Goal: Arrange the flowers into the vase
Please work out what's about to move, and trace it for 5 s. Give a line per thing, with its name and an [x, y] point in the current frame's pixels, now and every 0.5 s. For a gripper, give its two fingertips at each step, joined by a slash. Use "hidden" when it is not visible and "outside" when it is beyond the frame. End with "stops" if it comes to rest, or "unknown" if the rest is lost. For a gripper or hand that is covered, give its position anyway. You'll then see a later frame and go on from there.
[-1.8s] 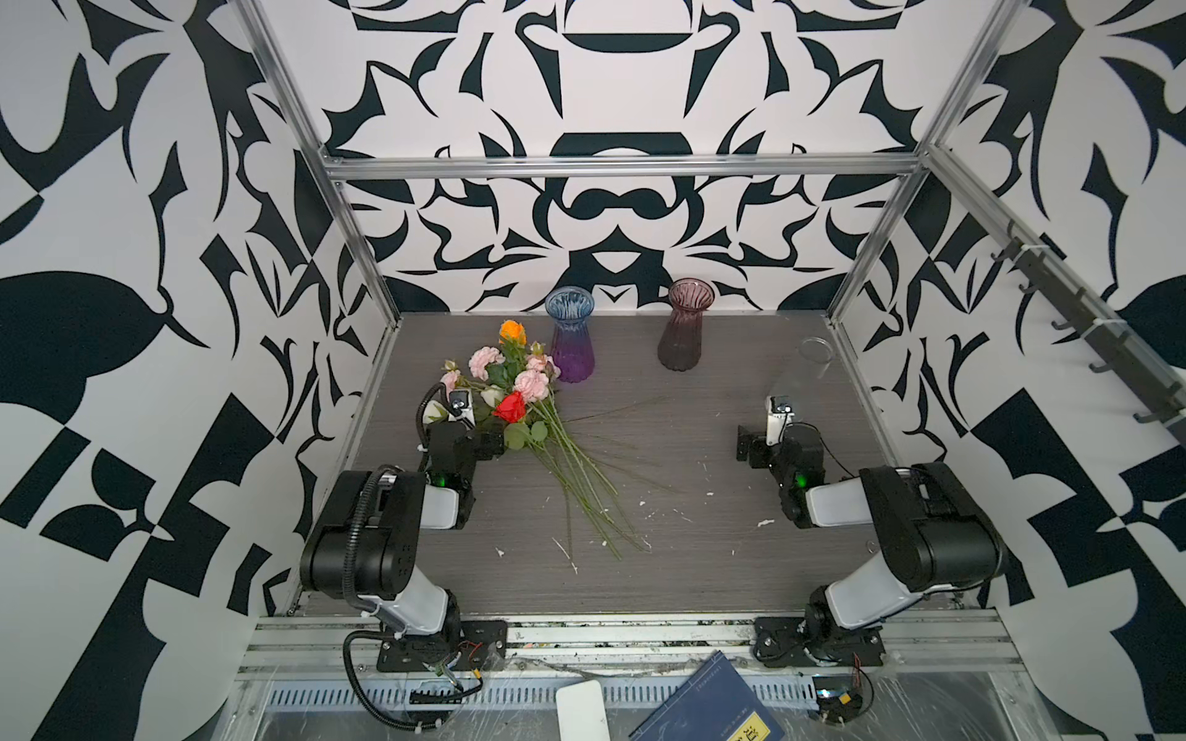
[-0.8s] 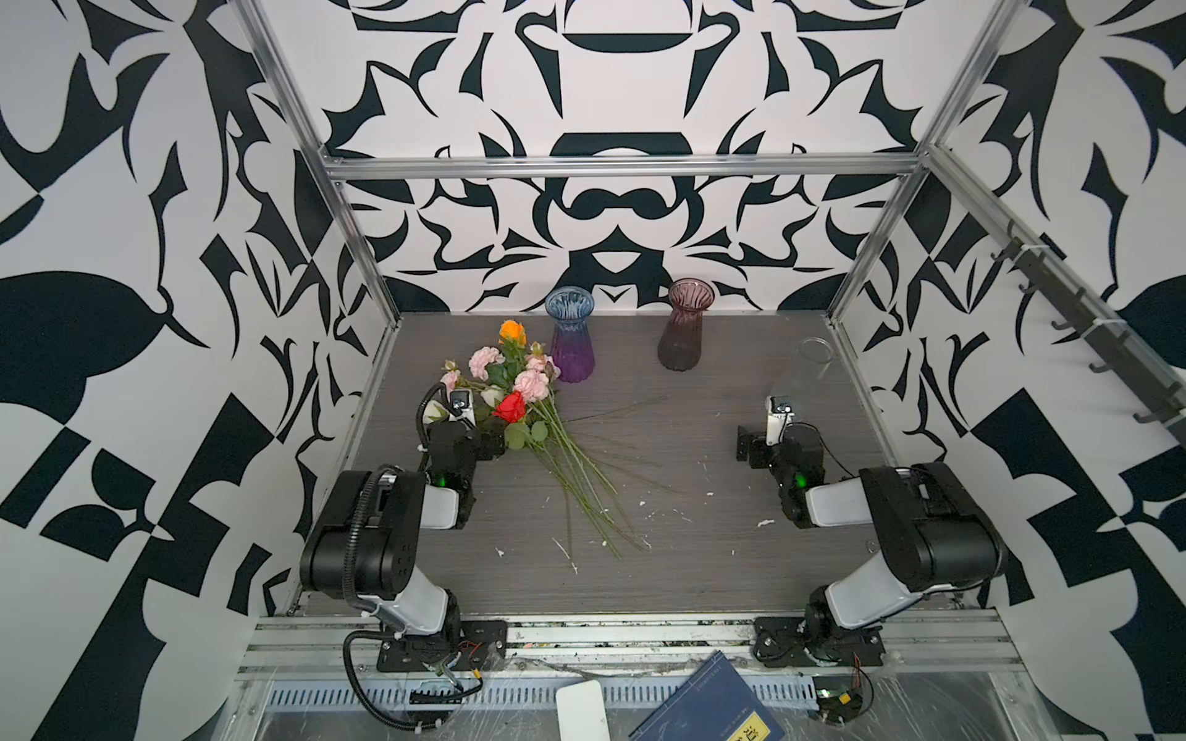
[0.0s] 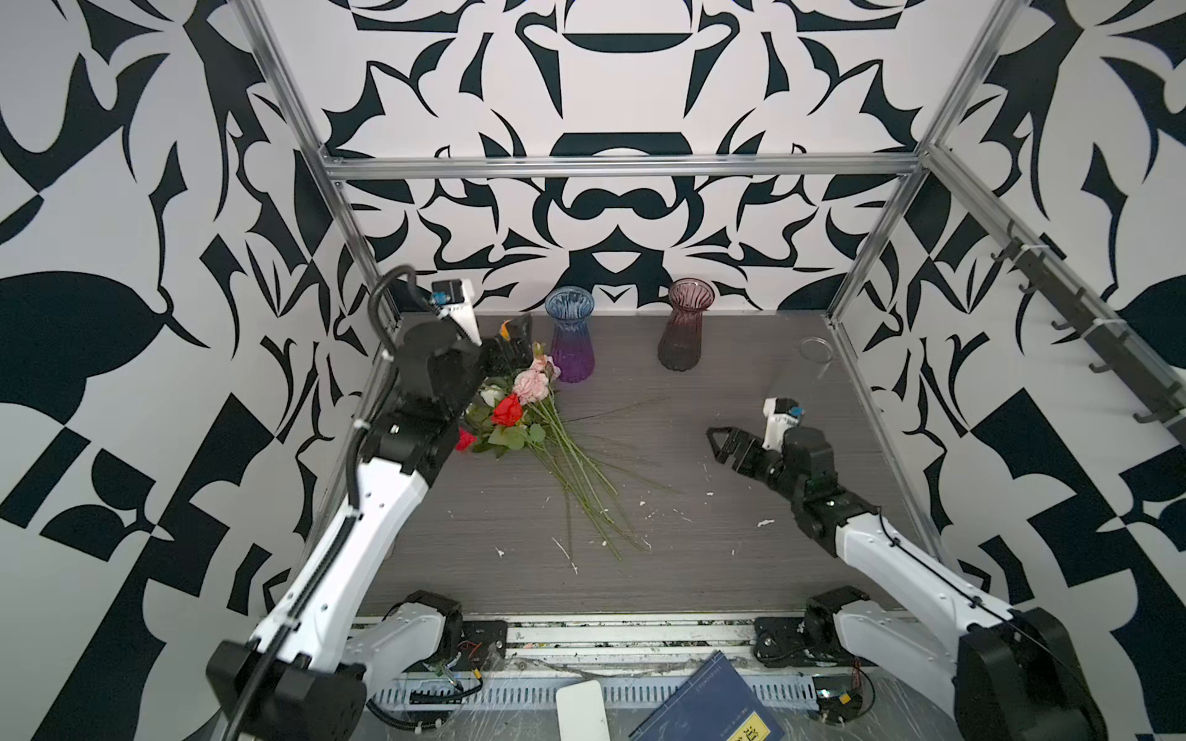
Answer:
blue and purple glass vase: [571, 335] [571, 335] [571, 335] [574, 338] [589, 358] [593, 404] [597, 442] [615, 435] stops
large scarlet rose: [526, 441] [526, 441] [526, 441] [526, 441] [526, 441] [523, 446] [512, 467] stops
robot's left gripper: [477, 323]/[528, 318] [510, 355]/[539, 340] [531, 303]/[544, 295] [554, 316]/[560, 313] [564, 342]/[567, 341] [573, 384]/[577, 384] [571, 426]/[574, 426] [594, 413]/[597, 413] [589, 408]/[612, 408] [528, 395]/[576, 394] [515, 510]/[550, 503]
robot's right gripper: [709, 432]/[741, 445] [691, 467]/[723, 478] [692, 471]/[726, 484] [694, 469]/[727, 483] [697, 467]/[729, 481] [699, 468]/[731, 483] [699, 470]/[731, 484] [701, 469]/[732, 483] [701, 469]/[732, 483] [698, 474]/[731, 489] [691, 474]/[724, 488]

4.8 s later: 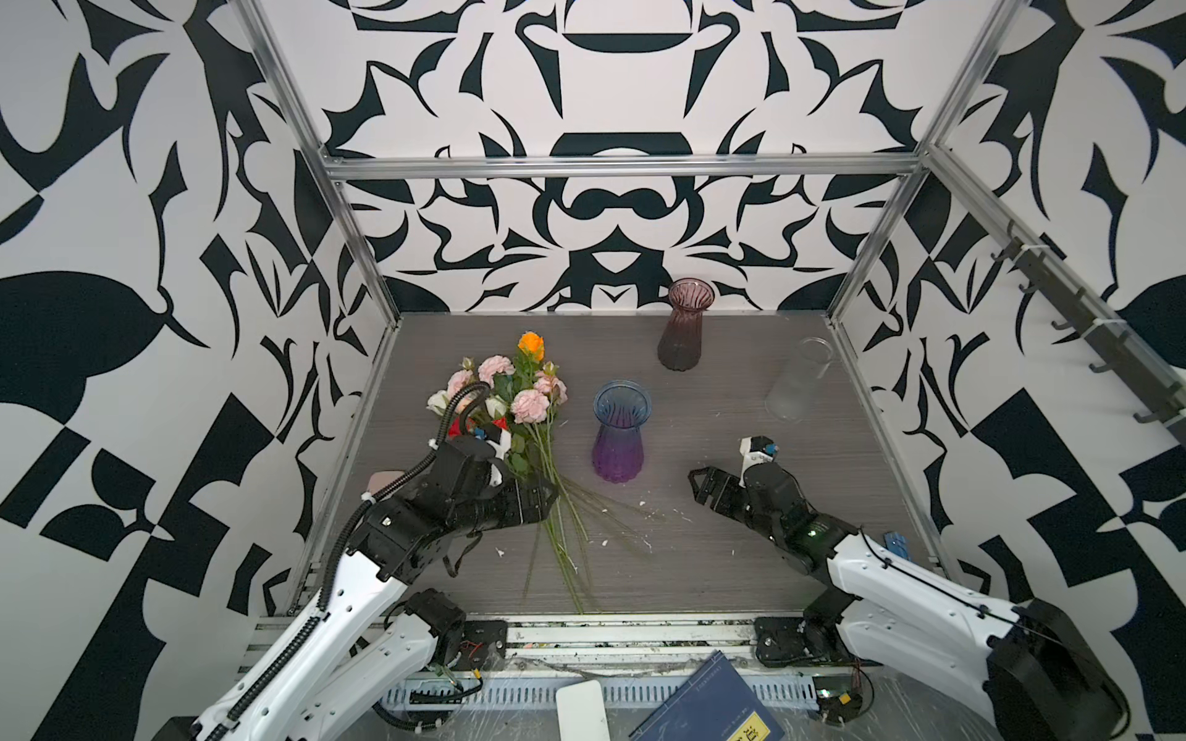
pink peony stem: [537, 432] [537, 432] [537, 432] [537, 432] [537, 432] [537, 432] [537, 432] [537, 431] [537, 425] [535, 404] [525, 333]
robot's left gripper: [513, 497]/[556, 490] [527, 498]/[550, 494] [540, 470]/[552, 468] [547, 459]/[558, 457] [546, 456]/[555, 455] [542, 450]/[553, 449] [542, 450]/[550, 449] [542, 448]/[545, 448] [548, 445]/[548, 445] [545, 424]/[545, 424] [523, 358]/[523, 358]

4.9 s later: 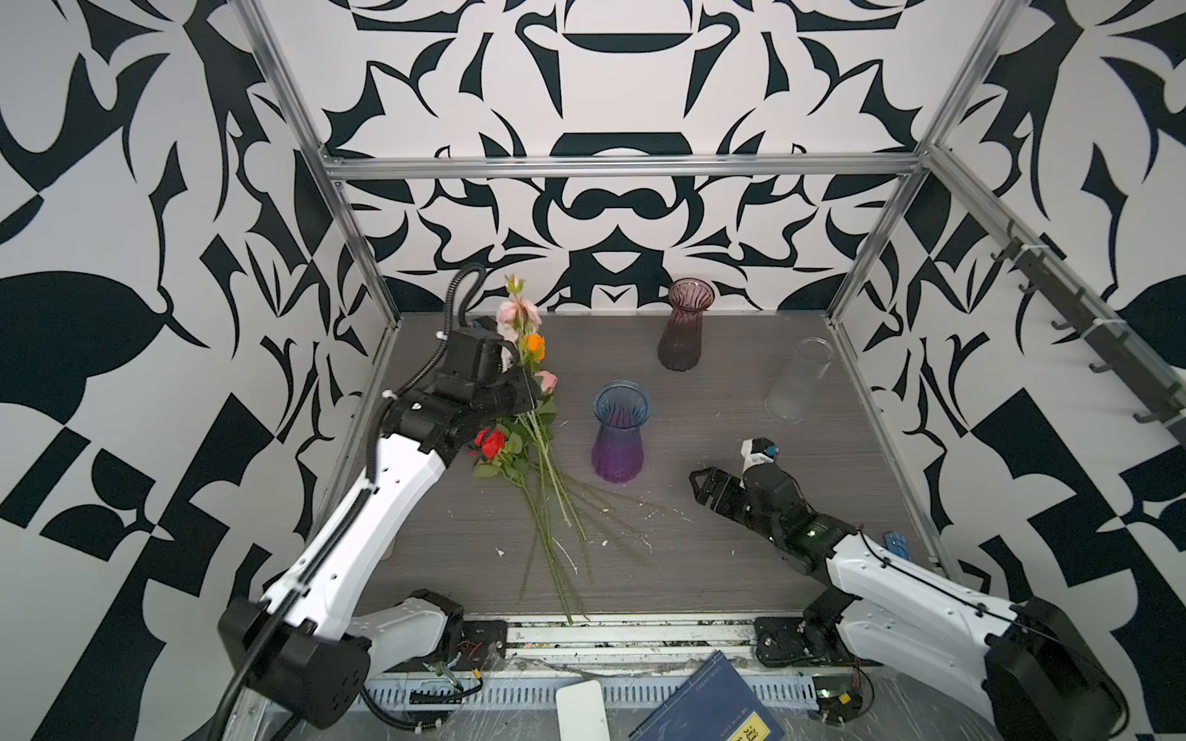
pink peony stem: [524, 359] [526, 230] [598, 248] [621, 310] [616, 345] stops
leafy pink peony stem: [504, 411] [504, 411] [504, 411] [504, 411] [504, 411] [504, 411] [504, 411] [504, 411] [504, 411] [490, 387] [462, 318]
robot's left gripper: [526, 383]/[526, 383] [549, 280]/[549, 280] [622, 283]/[623, 283] [612, 343]/[619, 347] [574, 345]/[618, 371] [526, 403]/[559, 408] [514, 429]/[529, 423] [521, 439]/[533, 432] [524, 427]/[530, 423] [518, 414]/[519, 413] [474, 352]/[476, 352]

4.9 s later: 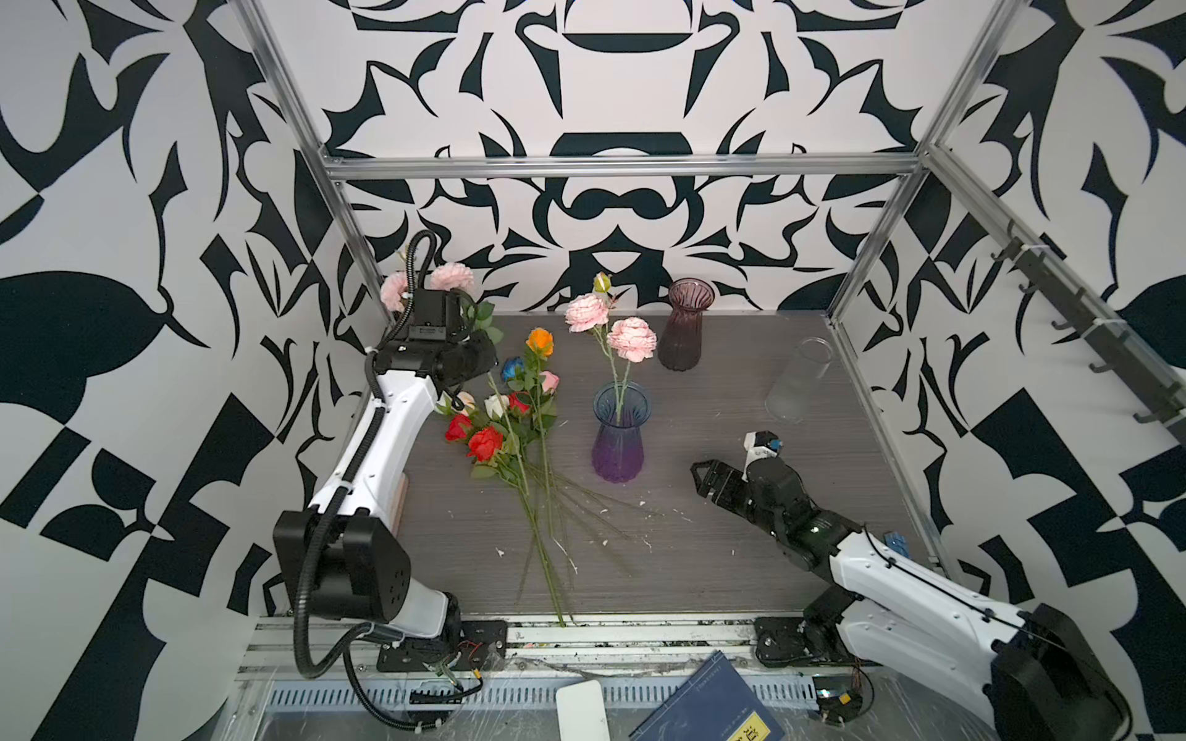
leafy pink peony stem: [458, 328] [482, 278] [527, 279] [572, 279] [580, 282] [567, 297] [559, 315] [559, 328] stops
robot's left gripper: [482, 358]/[484, 357] [510, 330]/[513, 330] [612, 284]/[615, 286] [644, 326]/[646, 328] [605, 340]/[608, 341] [588, 338]/[612, 341] [566, 344]/[616, 352] [544, 371]/[586, 383] [511, 409]/[540, 413] [517, 435]/[534, 431] [510, 486]/[526, 480]

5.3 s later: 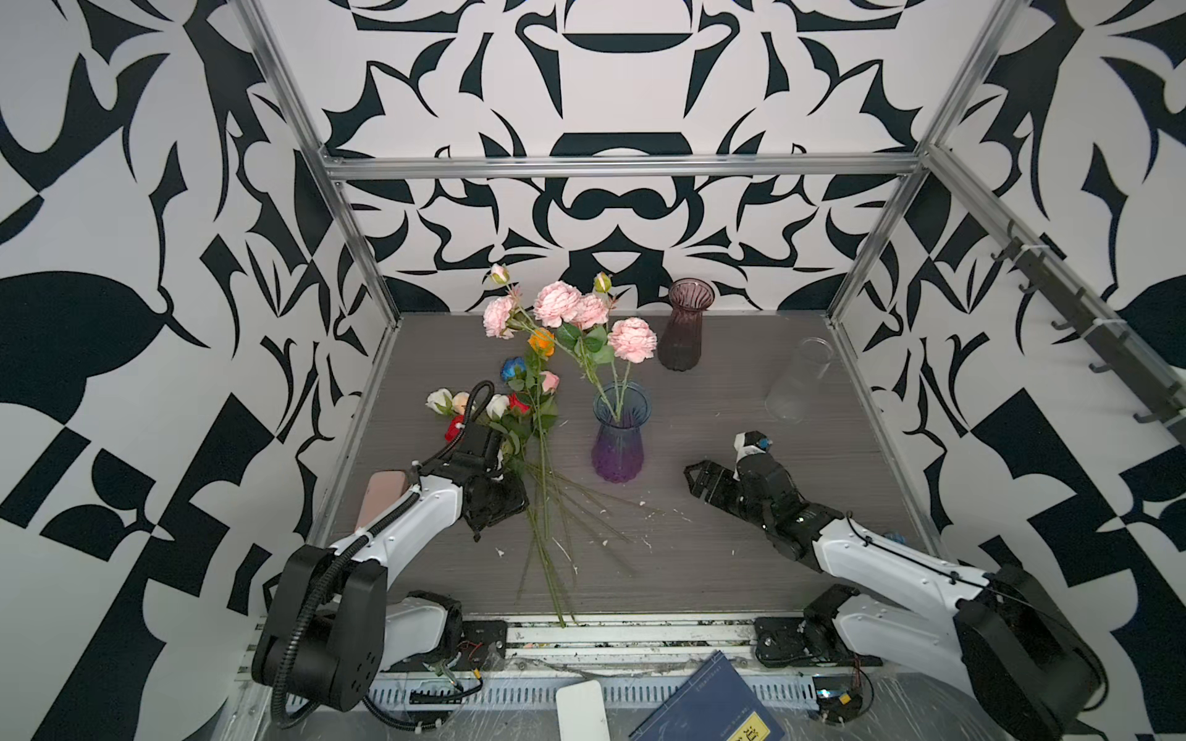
large scarlet rose: [506, 476] [506, 478] [496, 453] [483, 403] [462, 344] [466, 253] [637, 235] [680, 281] [684, 335] [691, 407] [686, 422]
robot's left gripper: [514, 509]/[528, 502] [527, 502]/[533, 500] [517, 472]/[519, 471] [505, 438]/[507, 437] [490, 374]/[492, 374] [516, 294]/[518, 294] [663, 292]/[664, 293] [680, 328]/[682, 330] [674, 376]/[675, 377] [619, 354]/[644, 385] [570, 369]/[601, 393]

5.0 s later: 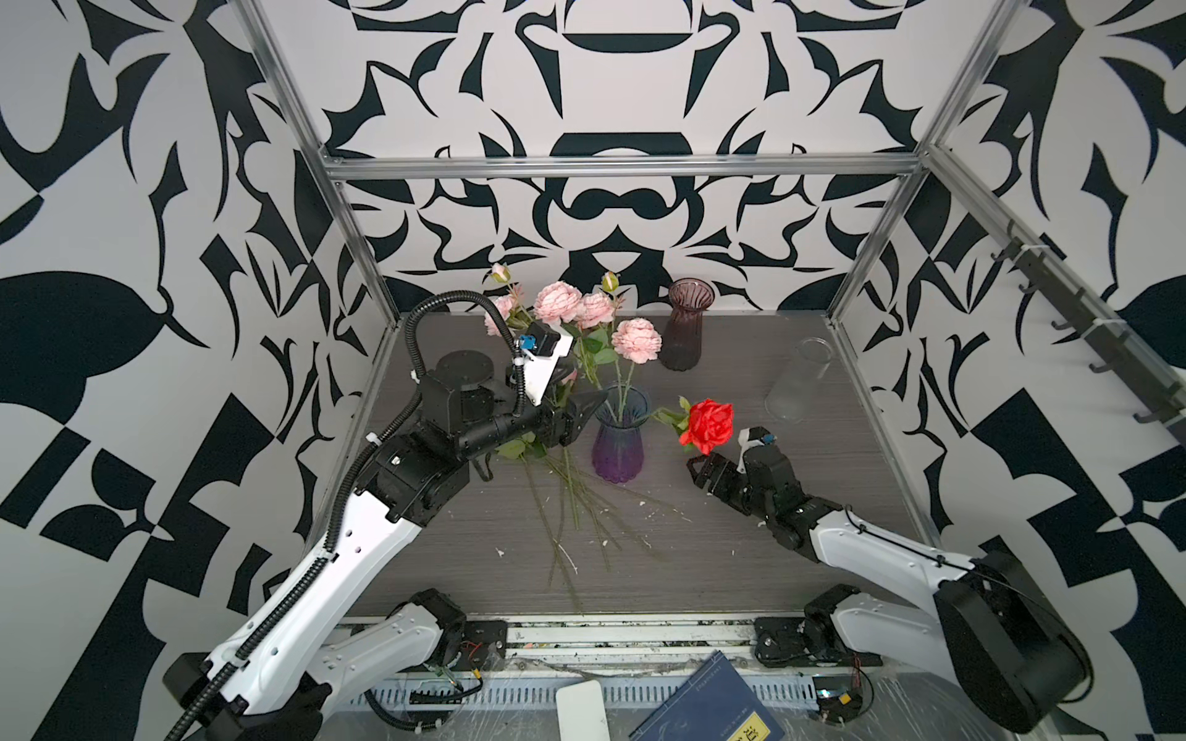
small pink rose: [561, 430] [561, 430] [561, 430] [561, 430] [561, 430] [561, 430] [557, 424] [547, 411] [563, 432] stops
blue rose: [545, 408] [545, 408] [545, 408] [545, 408] [545, 408] [545, 408] [540, 402] [528, 389] [543, 396] stops
peach rose: [521, 432] [521, 432] [521, 432] [521, 432] [521, 432] [520, 432] [504, 415] [467, 372] [484, 343] [443, 346] [489, 399]
small red rose: [515, 443] [515, 443] [515, 443] [515, 443] [515, 443] [515, 443] [501, 428] [465, 393] [473, 359] [434, 369] [468, 417]
small red rose: [554, 435] [554, 435] [554, 435] [554, 435] [554, 435] [554, 435] [545, 432] [521, 422] [504, 461] stops
white rose: [534, 435] [534, 435] [534, 435] [534, 435] [534, 435] [532, 436] [515, 424] [478, 393] [486, 371] [450, 376] [497, 422]
robot's left gripper: [573, 366]/[604, 392] [541, 442]/[561, 442] [559, 446]/[566, 443] [530, 453]/[541, 449] [518, 470]/[528, 465] [520, 469]/[531, 464] [524, 466]/[524, 466] [480, 417]/[481, 417] [486, 381]/[486, 380] [448, 386]/[448, 385] [472, 396]/[479, 393]

